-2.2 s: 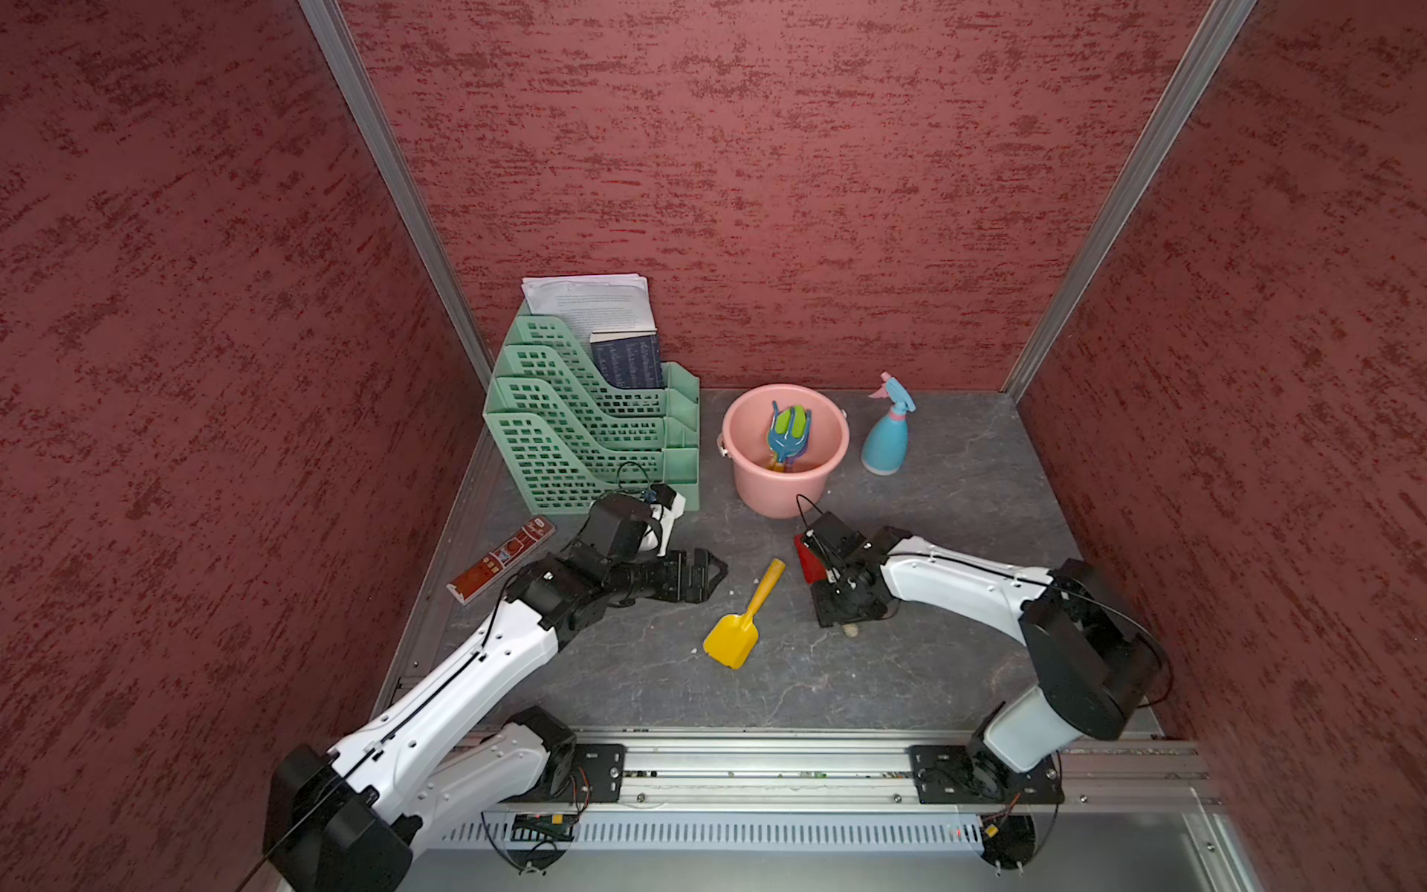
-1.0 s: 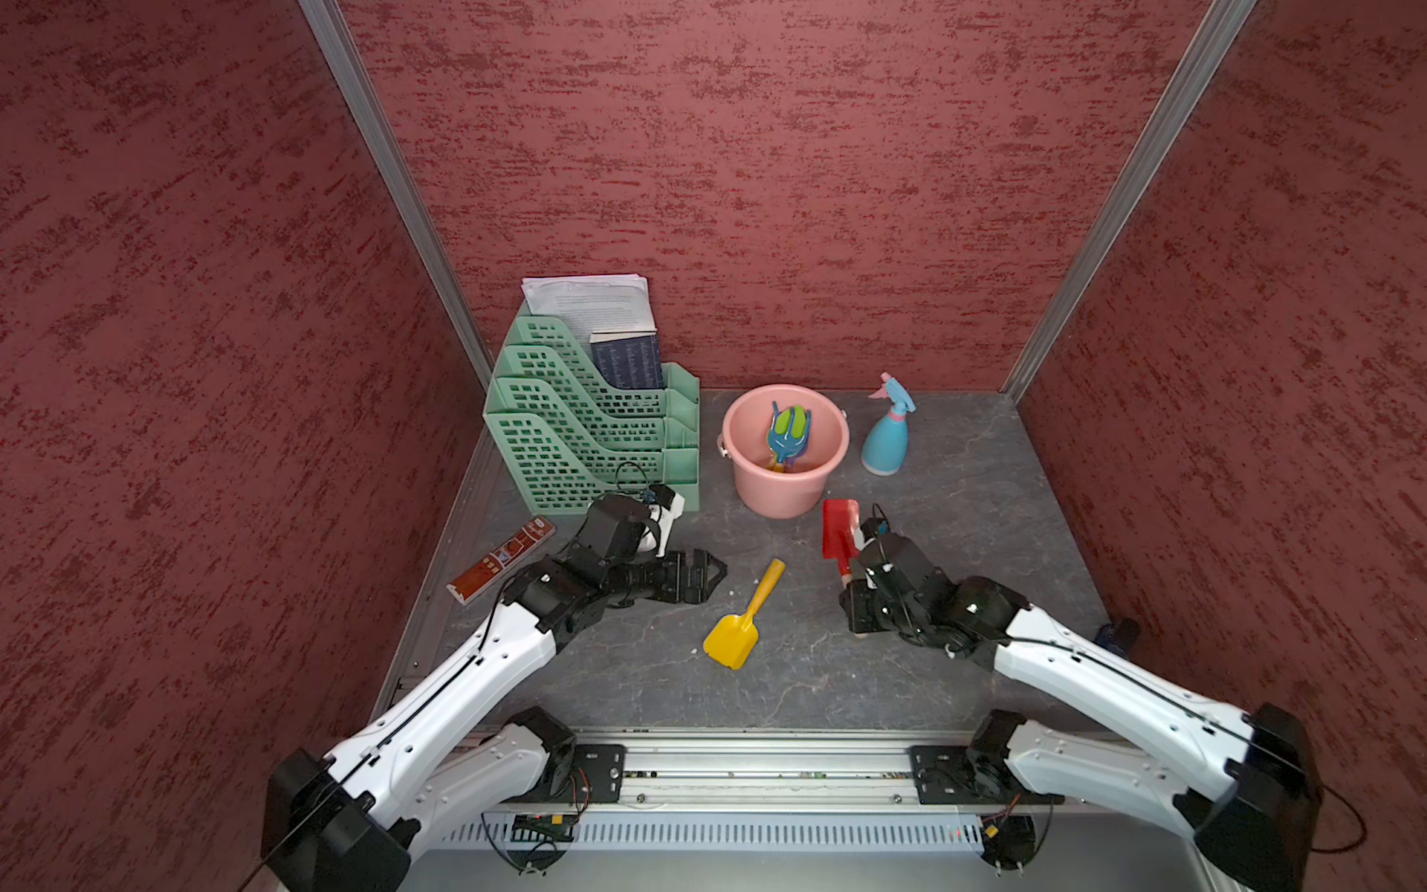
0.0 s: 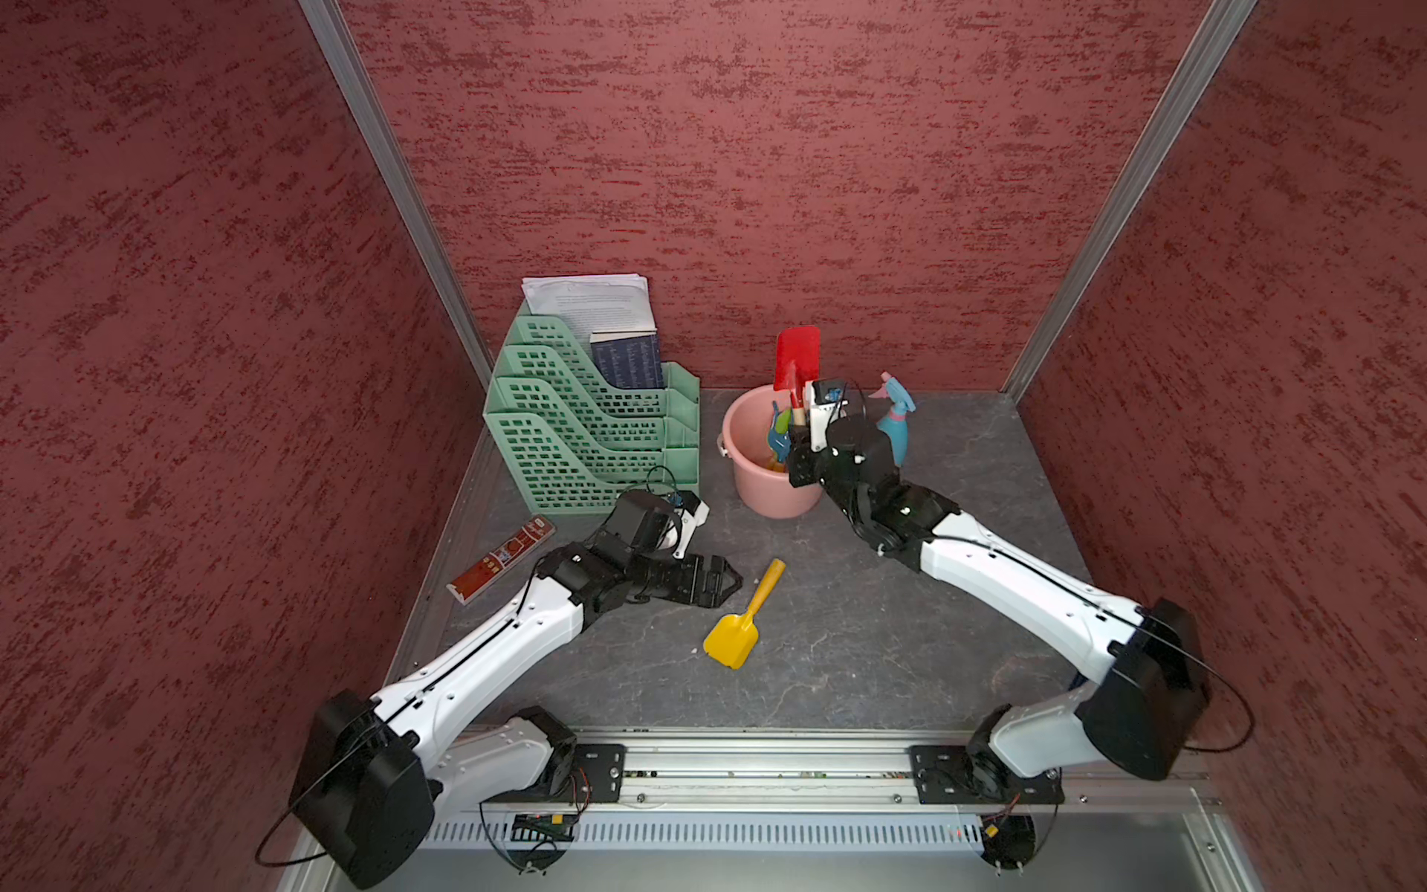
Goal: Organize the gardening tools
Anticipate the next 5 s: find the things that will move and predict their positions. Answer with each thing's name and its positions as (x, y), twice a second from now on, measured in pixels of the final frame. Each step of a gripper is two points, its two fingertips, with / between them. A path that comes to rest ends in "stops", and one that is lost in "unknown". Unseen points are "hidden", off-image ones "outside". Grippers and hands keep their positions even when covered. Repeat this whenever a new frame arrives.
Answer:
red shovel with wooden handle: (796, 375) (778, 372) (776, 395) (771, 429) stops
yellow plastic shovel: (742, 620) (742, 620) (742, 620) (742, 620) (742, 620) (742, 621) (741, 625) (741, 617) (749, 561) (755, 535) (755, 533)
robot's left gripper: (695, 575)/(741, 584) (701, 570)/(746, 580) (701, 573)/(748, 584) (723, 574)/(772, 594) (744, 574)/(789, 601) (752, 574)/(787, 596) (765, 586)/(775, 592) (753, 562)/(766, 565) (718, 517)/(729, 509) (712, 504)/(718, 492) (707, 504)/(712, 492)
robot's right gripper: (793, 428)/(804, 426) (772, 419)/(782, 417) (765, 417)/(795, 415) (782, 407)/(835, 405) (866, 494)/(916, 501) (883, 517)/(932, 523) (881, 520)/(930, 525) (845, 577)/(886, 573) (794, 600)/(829, 579) (767, 574)/(808, 551) (766, 556)/(791, 543)

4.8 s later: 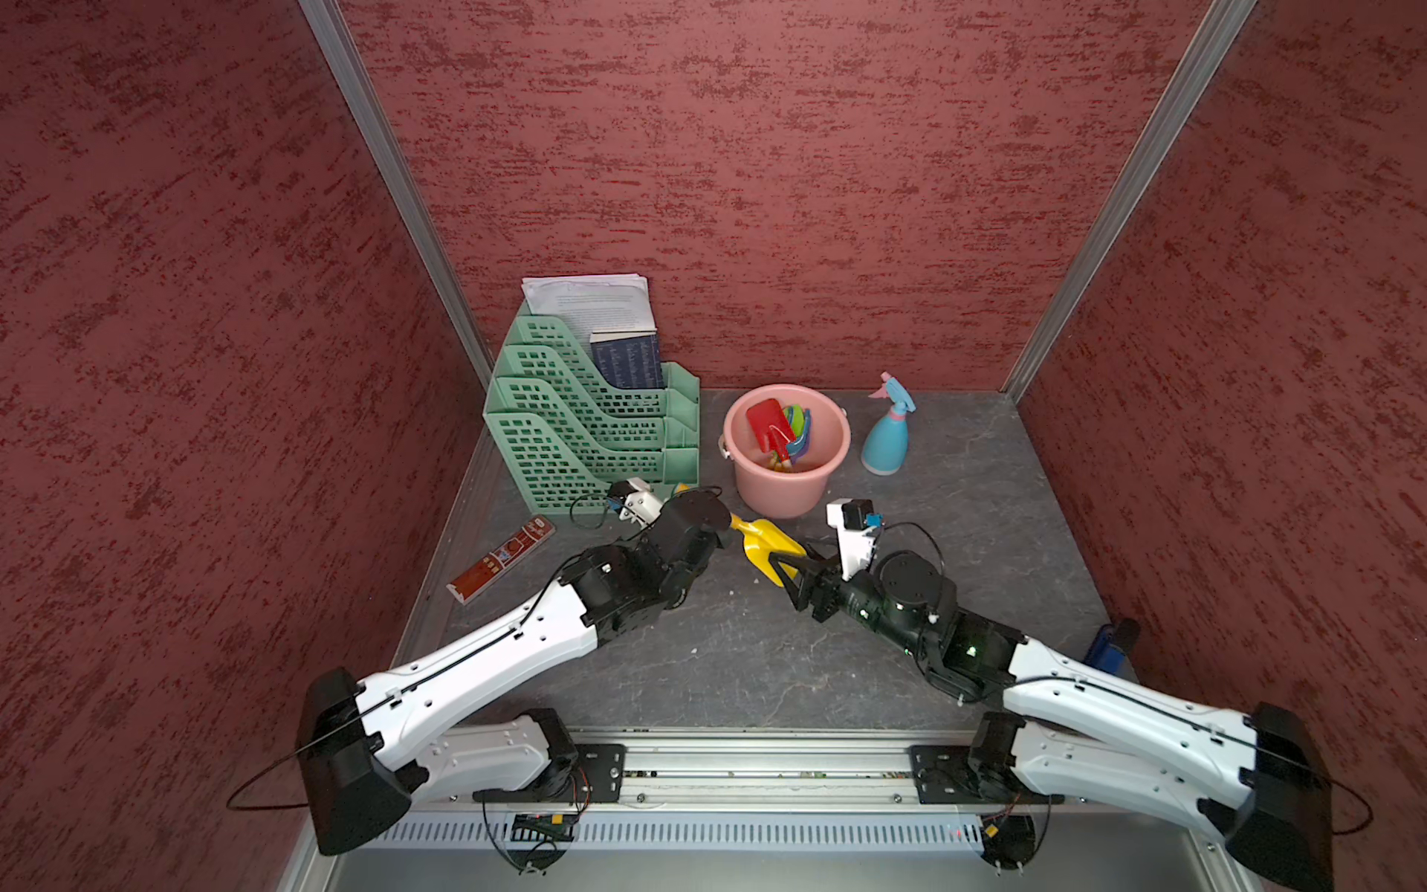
yellow plastic shovel: (754, 535) (759, 532) (780, 543) (812, 574) (824, 598) (825, 602) (824, 597) (817, 558) (816, 477) (807, 393) (796, 390)
robot's left gripper: (706, 508)/(712, 496) (709, 501)/(714, 489) (703, 509)/(751, 478) (737, 531)/(784, 578) (769, 579)/(787, 637) (789, 594)/(797, 628) (794, 610)/(796, 623) (784, 596)/(789, 609) (793, 494)/(800, 503) (794, 410)/(802, 416) (785, 399)/(793, 404)
robot's right gripper: (769, 558)/(798, 543) (774, 547)/(776, 546) (802, 551)/(805, 550) (846, 580)/(848, 579) (852, 602)/(854, 599) (848, 604)/(850, 601) (846, 605)/(850, 600) (862, 606)/(910, 562) (846, 601)/(896, 569) (829, 590)/(878, 562) (808, 580)/(856, 554)

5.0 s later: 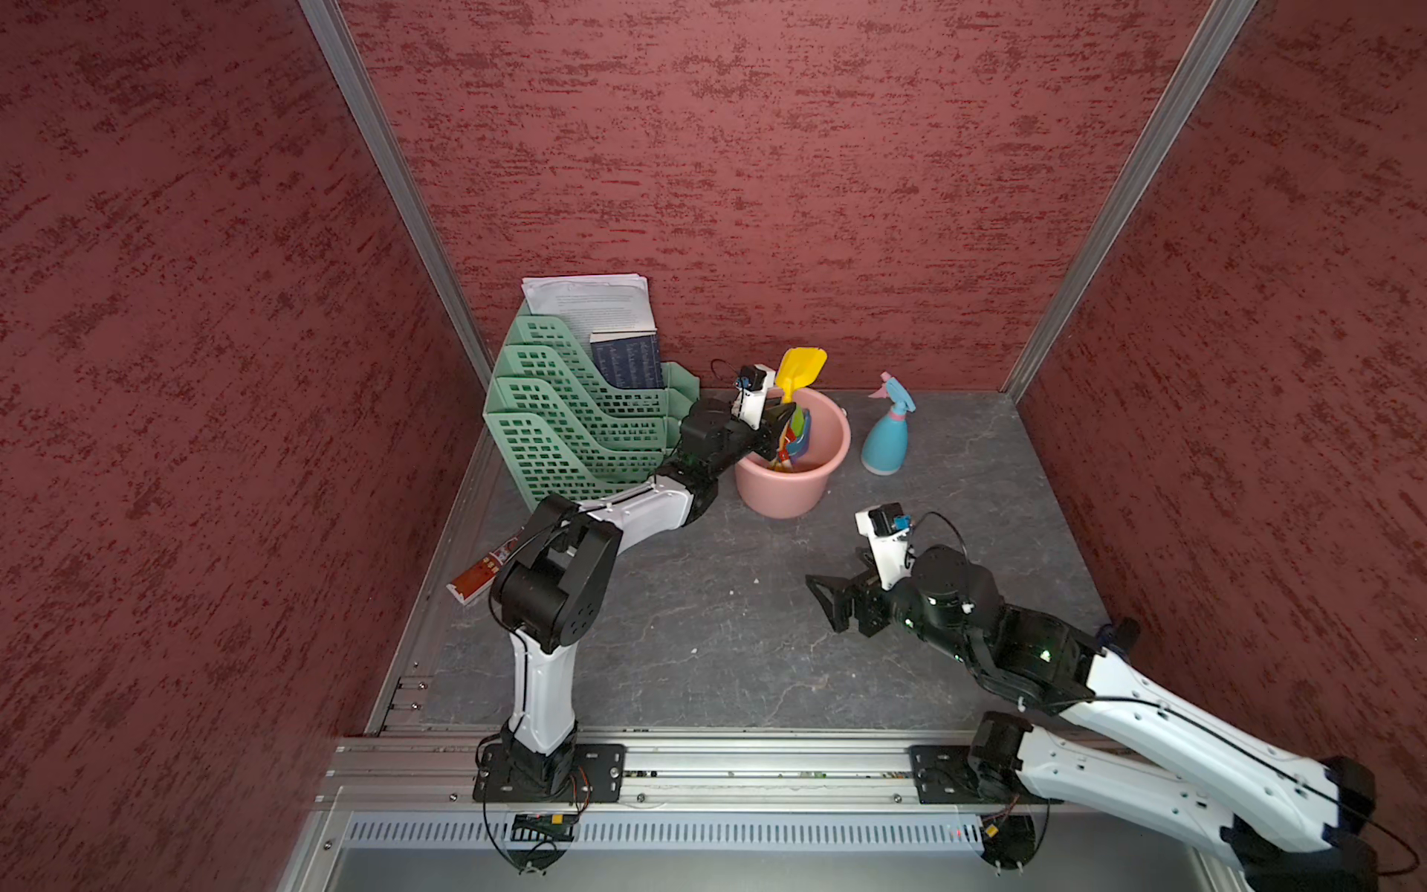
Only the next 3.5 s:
yellow plastic shovel: (796, 390) (801, 436) (805, 457) stops
robot's left gripper: (785, 399)/(793, 404) (765, 391)/(803, 410) (747, 396)/(796, 423) (664, 471)/(720, 489) (592, 505)/(649, 507) (551, 495)/(608, 490) stops
robot's right gripper: (808, 580)/(856, 554) (805, 567)/(854, 544) (835, 545)/(888, 528) (877, 505)/(933, 503) (897, 504)/(952, 506) stops

